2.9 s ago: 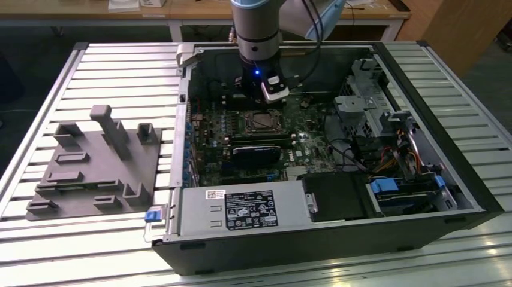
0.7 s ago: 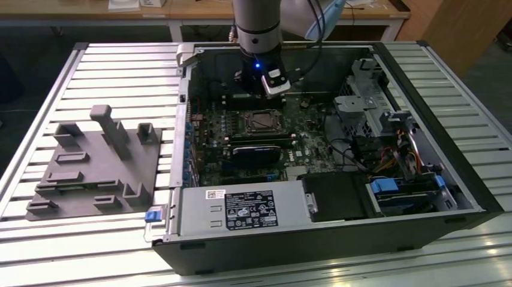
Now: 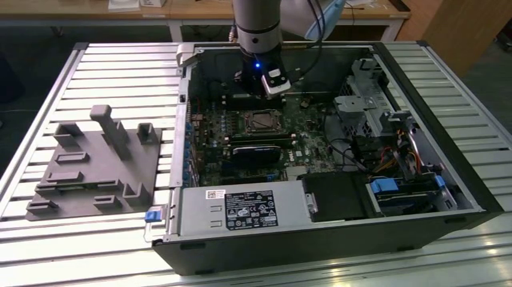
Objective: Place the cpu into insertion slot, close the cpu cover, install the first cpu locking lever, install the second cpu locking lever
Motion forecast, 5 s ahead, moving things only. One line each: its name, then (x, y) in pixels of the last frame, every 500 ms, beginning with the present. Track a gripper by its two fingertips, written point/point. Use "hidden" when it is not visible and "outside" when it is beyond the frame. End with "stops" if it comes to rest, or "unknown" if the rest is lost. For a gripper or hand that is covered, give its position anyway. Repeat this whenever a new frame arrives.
gripper: (265, 108)/(264, 108) (265, 111)/(264, 111) (264, 114)/(264, 114) (264, 116)/(263, 116) (264, 118)/(264, 118) (264, 121)/(263, 121) (264, 122)/(263, 122) (264, 122)/(263, 122) (264, 119)/(264, 119) stops

